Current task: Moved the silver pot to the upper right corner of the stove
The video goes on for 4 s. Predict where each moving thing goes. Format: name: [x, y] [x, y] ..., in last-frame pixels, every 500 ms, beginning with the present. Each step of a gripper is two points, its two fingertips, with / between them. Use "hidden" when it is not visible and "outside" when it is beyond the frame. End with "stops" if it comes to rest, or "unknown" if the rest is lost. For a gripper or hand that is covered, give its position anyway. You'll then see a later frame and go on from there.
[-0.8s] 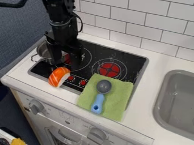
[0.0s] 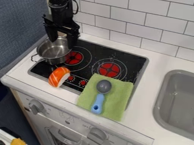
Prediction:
silver pot: [53, 52] [52, 52] [51, 52] [44, 54] [39, 40] [68, 36] [96, 49] [116, 61] [118, 60]
black robot gripper: [53, 41]/[70, 49] [53, 49]/[67, 55] [54, 56]/[65, 62] [54, 60]/[59, 64] [53, 44]/[56, 47] [82, 42]/[85, 45] [110, 57]/[114, 61] [129, 71]/[133, 75] [130, 70]/[134, 74]

